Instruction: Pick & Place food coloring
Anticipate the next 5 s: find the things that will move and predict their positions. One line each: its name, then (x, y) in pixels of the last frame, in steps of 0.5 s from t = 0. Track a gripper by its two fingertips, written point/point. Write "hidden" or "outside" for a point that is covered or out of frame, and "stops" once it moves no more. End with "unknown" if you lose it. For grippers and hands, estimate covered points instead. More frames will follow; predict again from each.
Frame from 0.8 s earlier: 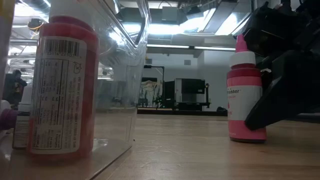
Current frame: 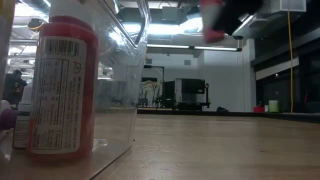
pink food coloring bottle: (212, 9) (197, 6) (189, 6) (193, 8) (194, 9) (194, 9) (191, 9) (184, 10) hidden hidden hidden
robot's left gripper: outside outside outside (199, 2)/outside (190, 15)/(196, 2) (194, 10)/outside (193, 10)/(197, 1) (189, 10)/(193, 1) outside outside outside
robot's right gripper: (215, 35)/(210, 43) (186, 14)/(184, 22) (189, 19)/(186, 27) (196, 25)/(192, 32) (196, 24)/(191, 31) (196, 24)/(192, 31) (196, 23)/(191, 31) (200, 12)/(191, 22) outside outside outside/(205, 3)

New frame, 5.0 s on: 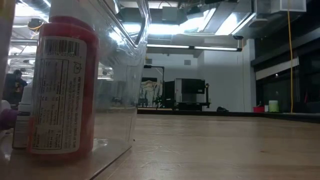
yellow food coloring bottle: (1, 62) (7, 84) stops
robot's left gripper: outside outside outside outside outside outside (104, 25)/(104, 25) (88, 41)/(88, 41) (85, 45)/(85, 44) (84, 47)/(84, 47) (84, 47)/(84, 47)
robot's right gripper: outside/(205, 3) outside/(205, 3) outside/(205, 3) outside/(205, 3) outside/(206, 2) outside/(220, 1) (226, 3)/(226, 4) (235, 17)/(235, 17) (257, 14)/(257, 15) (270, 34)/(269, 34) (271, 33)/(268, 35)

